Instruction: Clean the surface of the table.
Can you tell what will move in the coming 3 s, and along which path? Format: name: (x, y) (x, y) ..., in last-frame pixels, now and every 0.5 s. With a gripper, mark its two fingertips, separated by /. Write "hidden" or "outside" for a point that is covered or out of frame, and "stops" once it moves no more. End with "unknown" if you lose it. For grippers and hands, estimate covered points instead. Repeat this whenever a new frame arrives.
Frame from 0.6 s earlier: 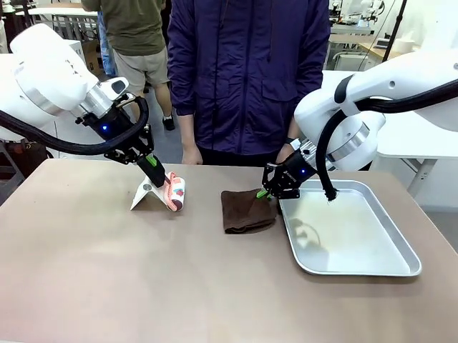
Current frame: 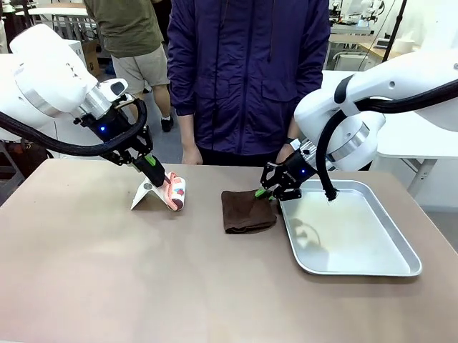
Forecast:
robot's left gripper: (158, 160)/(135, 171) (156, 159)/(131, 170) (151, 151)/(123, 165) (100, 135)/(85, 162) outside/(18, 164) (0, 129)/(23, 167) outside/(19, 168)
robot's right gripper: (264, 202)/(255, 193) (268, 205)/(252, 190) (272, 206)/(251, 185) (300, 178)/(289, 149) (367, 176)/(365, 140) (381, 175)/(383, 138) (380, 177)/(381, 140)

